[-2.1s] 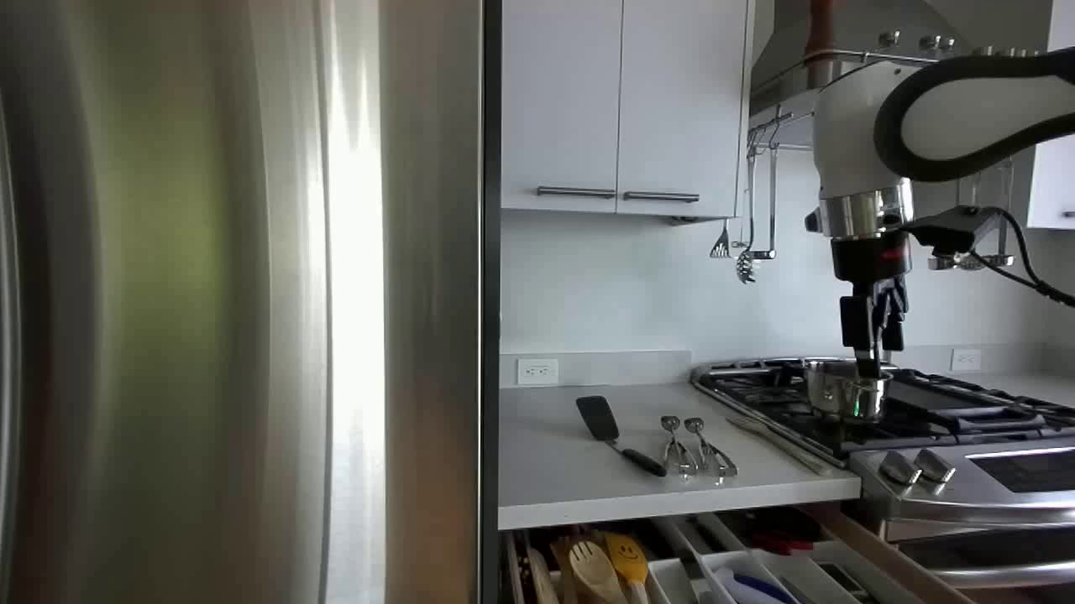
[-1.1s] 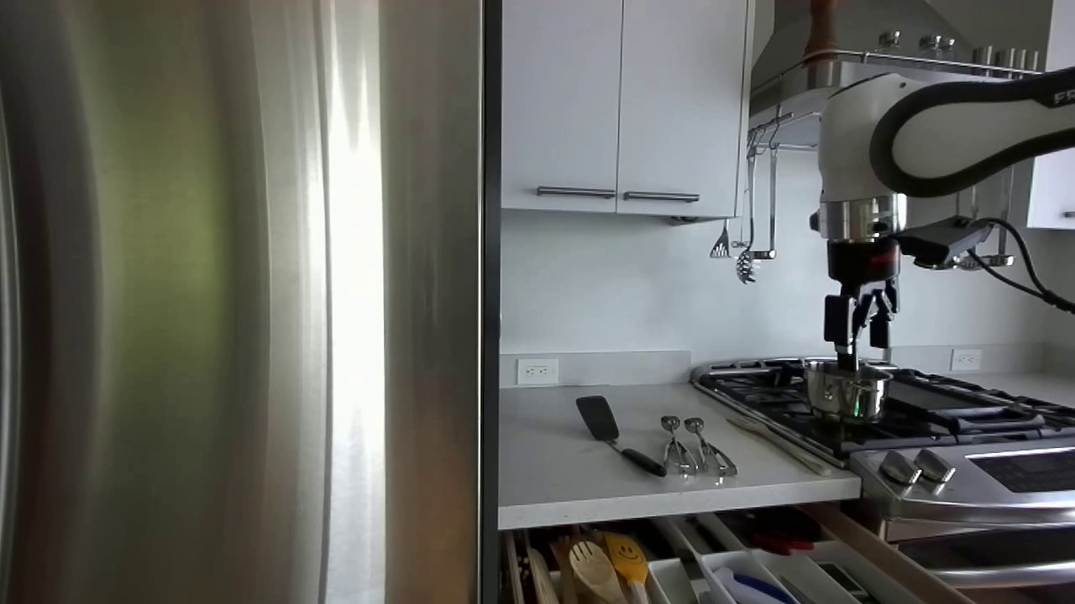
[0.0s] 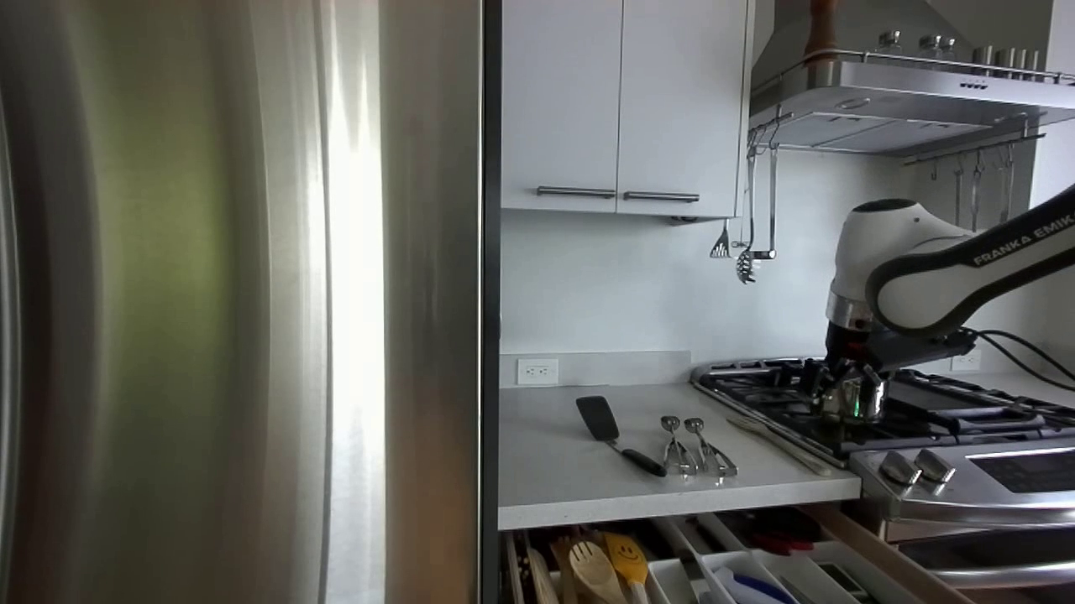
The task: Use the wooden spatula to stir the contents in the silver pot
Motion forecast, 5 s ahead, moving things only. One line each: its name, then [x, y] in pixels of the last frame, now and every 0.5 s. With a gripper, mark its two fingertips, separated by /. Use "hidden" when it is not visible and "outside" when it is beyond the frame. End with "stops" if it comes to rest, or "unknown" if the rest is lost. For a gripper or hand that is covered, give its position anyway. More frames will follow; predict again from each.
wooden slotted spatula: [778, 443] [778, 443] [778, 443] [778, 443] [778, 443] [778, 443] [774, 443] [765, 443] [762, 441] [755, 436] [756, 414]
gripper: [862, 400]/[817, 412] [853, 414]/[809, 424] [843, 413]/[799, 421] [825, 426]/[782, 430] [815, 438]/[772, 441] [805, 443]/[763, 445] [789, 448]/[763, 449] [774, 445]/[762, 445] [780, 443]/[750, 444] [758, 441]/[748, 441] [754, 415]/[743, 415]

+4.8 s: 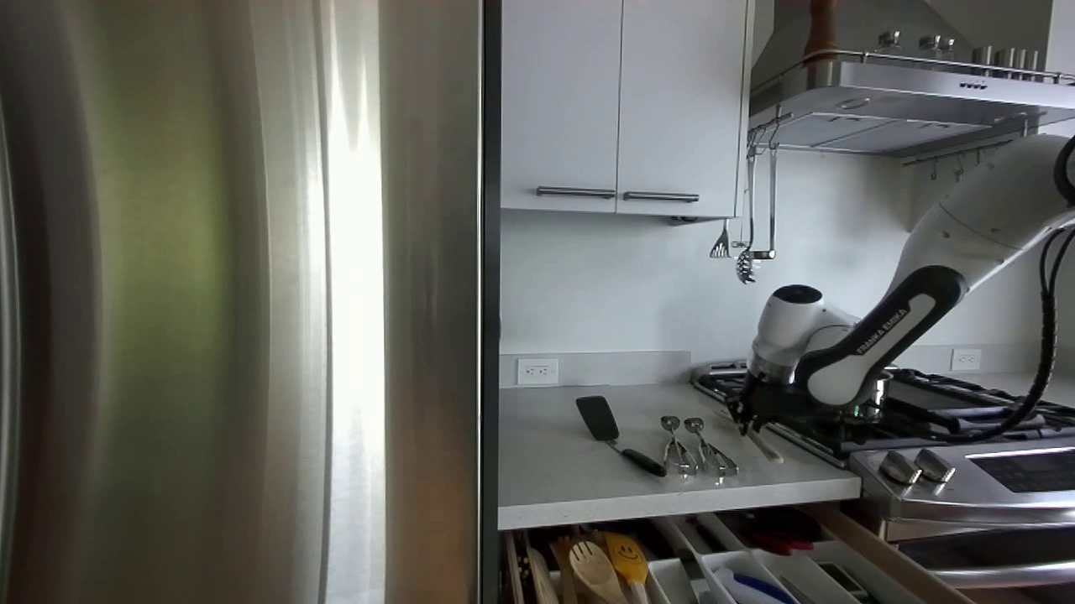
wooden slotted spatula: [751, 433] [773, 381] [836, 327] [885, 313] [894, 315] [897, 319] [886, 325] [873, 331] [864, 339] [863, 347] [860, 349]
gripper: [752, 433]/[742, 433] [772, 386]/[761, 387] [847, 324]/[835, 325] [889, 314]/[876, 315] [890, 314]/[878, 315] [917, 320]/[903, 320] [906, 325]/[892, 324] [880, 334]/[867, 331] [871, 342]/[858, 340] stops

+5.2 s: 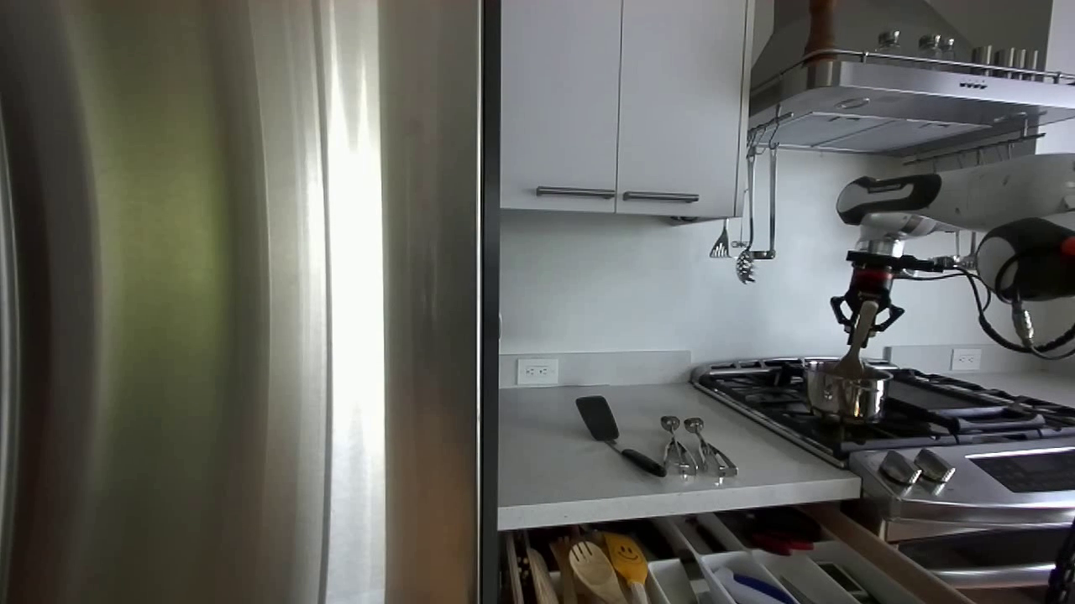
gripper: [864, 348]/[852, 346] [848, 350]/[836, 348] [864, 354]/[851, 352] [881, 353]/[868, 351] [874, 351]/[861, 349] [856, 351]/[845, 349] [843, 356]/[832, 354] [862, 360]/[849, 358] [876, 362]/[863, 361] [854, 359]/[843, 357] [848, 360]/[836, 358]

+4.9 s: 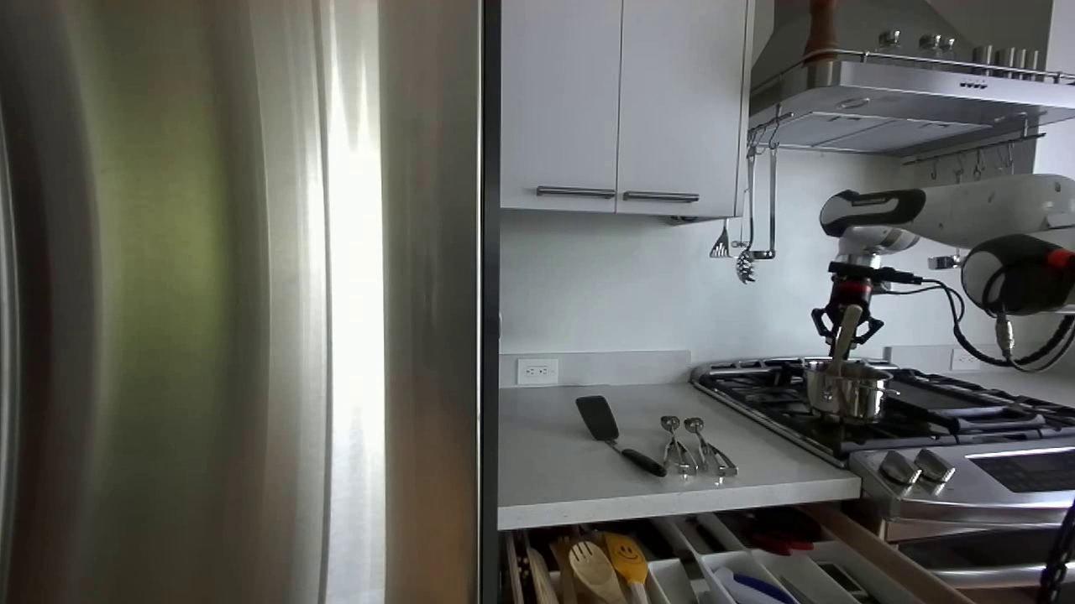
wooden slotted spatula: [842, 352] [858, 346] [855, 331] [821, 320] [798, 325] [789, 333] [781, 340] [752, 367] [746, 389] [746, 411] [744, 421]
gripper: [846, 360]/[834, 357] [866, 354]/[854, 352] [864, 326]/[851, 325] [828, 319]/[816, 317] [804, 323]/[792, 323] [803, 333]/[791, 334] [799, 336]/[787, 336] [767, 359]/[756, 359] [752, 389]/[742, 389] [750, 415]/[740, 416] [749, 416]/[739, 417]

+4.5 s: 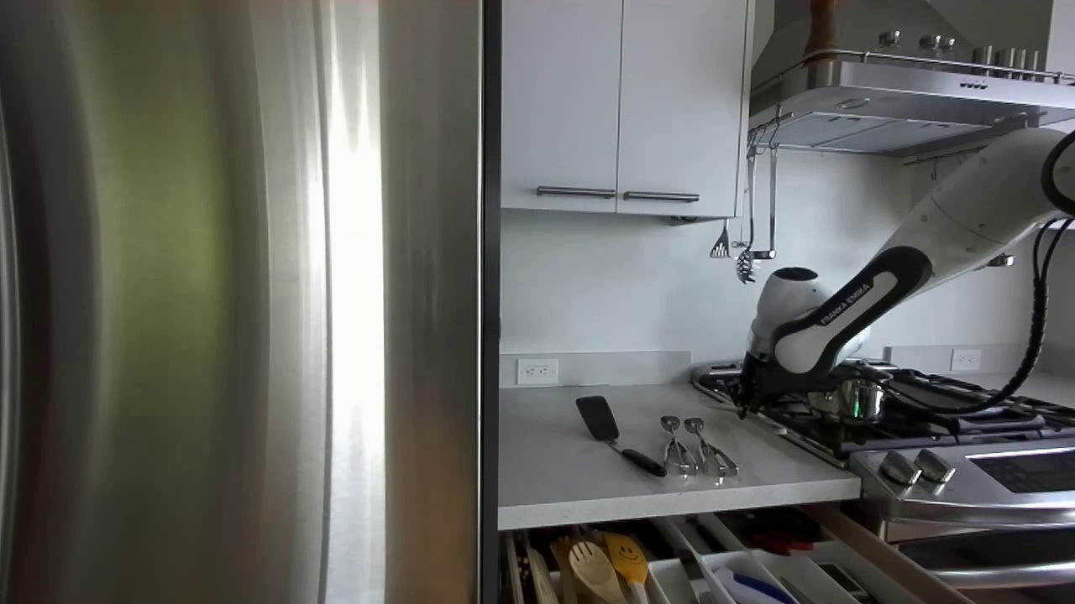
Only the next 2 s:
wooden slotted spatula: [746, 413] [743, 421] [741, 429] stops
gripper: [750, 416]/[740, 416] [748, 417]/[739, 417] [742, 434]/[733, 434] [750, 425]/[726, 426] [771, 399]/[734, 401]

